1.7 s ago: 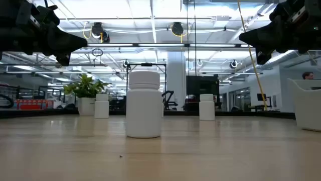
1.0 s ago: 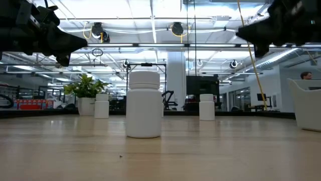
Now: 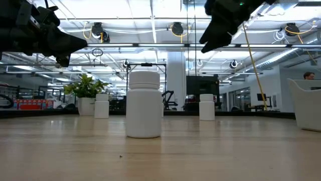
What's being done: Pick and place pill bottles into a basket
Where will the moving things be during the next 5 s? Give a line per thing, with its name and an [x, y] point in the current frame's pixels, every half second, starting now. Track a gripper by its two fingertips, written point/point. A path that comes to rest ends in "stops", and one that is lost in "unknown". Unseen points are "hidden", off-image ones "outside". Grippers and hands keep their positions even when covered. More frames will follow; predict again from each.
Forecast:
white pill bottle: [207, 107] [207, 107] [207, 107] [207, 107] [207, 107] [207, 107] [204, 95] [203, 58] [208, 29] hidden hidden
robot's right gripper: [199, 48]/[201, 56] [197, 74]/[201, 80] [200, 86]/[203, 91] [205, 97]/[208, 100] [203, 103]/[207, 106] [204, 108]/[206, 110] [203, 104]/[205, 106] [198, 52]/[199, 57] [212, 10]/[211, 17] outside outside

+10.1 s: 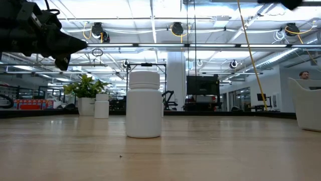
white pill bottle: [102, 106] [102, 106] [102, 106] [102, 106] [102, 106] [102, 106] [102, 106] [102, 106] [102, 106] [118, 92] [134, 78]
robot's left gripper: [88, 45]/[87, 44] [90, 38]/[89, 37] [92, 49]/[92, 42] [100, 62]/[107, 49] [105, 78]/[115, 72] [102, 89]/[111, 86] [101, 94]/[110, 91] [97, 106]/[107, 106] [98, 106]/[107, 105] [100, 106]/[106, 105] [127, 93]/[131, 89]
robot's right gripper: outside/[254, 6] outside outside outside outside outside outside outside outside outside outside

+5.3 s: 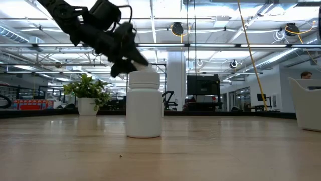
white pill bottle: [144, 70] [162, 31] [175, 1] [202, 0] [230, 1] [243, 2] [246, 1] [248, 0] [249, 5] [250, 10] [249, 11]
robot's left gripper: [146, 72]/[150, 62] [163, 35]/[163, 21] outside [193, 5]/outside [224, 4]/outside [237, 3]/outside outside outside [243, 12]/outside [247, 14]/outside [243, 18]/outside
robot's right gripper: outside outside outside outside outside outside outside/[283, 2] outside outside outside outside/[272, 25]

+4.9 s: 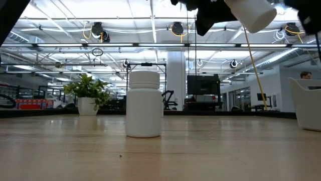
white pill bottle: [249, 10] [246, 15] [250, 10] [249, 10] [252, 10] [261, 8] [266, 2] [250, 4] [235, 6] [225, 5] [222, 4]
robot's left gripper: [245, 16]/outside [242, 19]/[245, 1] [246, 13]/outside [246, 13]/outside [242, 16]/outside outside outside [216, 6]/outside [217, 3]/outside [217, 3]/outside [232, 6]/outside
robot's right gripper: outside/[282, 12] [269, 21]/[252, 45] [254, 13]/[237, 39] [249, 20]/[237, 37] [250, 23]/[238, 40] [264, 17]/[251, 32] [256, 8]/[246, 23] [238, 8]/[230, 21] [224, 16]/[218, 29] [214, 12]/[209, 24] [210, 13]/[205, 25]

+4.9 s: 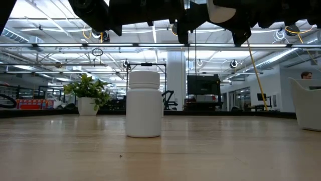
white pill bottle: [222, 4] [222, 6] [223, 6] [222, 9] [218, 25] [218, 35] [216, 41] [215, 41] [214, 41] [215, 40] [227, 28]
robot's left gripper: [229, 5]/outside [231, 13]/outside [232, 11]/outside [233, 10]/outside [228, 29]/[232, 13] [227, 46]/[232, 32] [226, 47]/[232, 34] [225, 48]/[231, 36] [225, 47]/[231, 35] [225, 48]/[231, 35] [221, 54]/[232, 36]
robot's right gripper: [210, 11]/[205, 23] [212, 13]/[207, 25] [211, 12]/[207, 23] [224, 6]/[215, 23] outside/[240, 11] outside/[228, 18] [228, 14]/[220, 32] [221, 27]/[214, 41] [222, 32]/[214, 45] [219, 35]/[214, 44] [231, 19]/[226, 29]

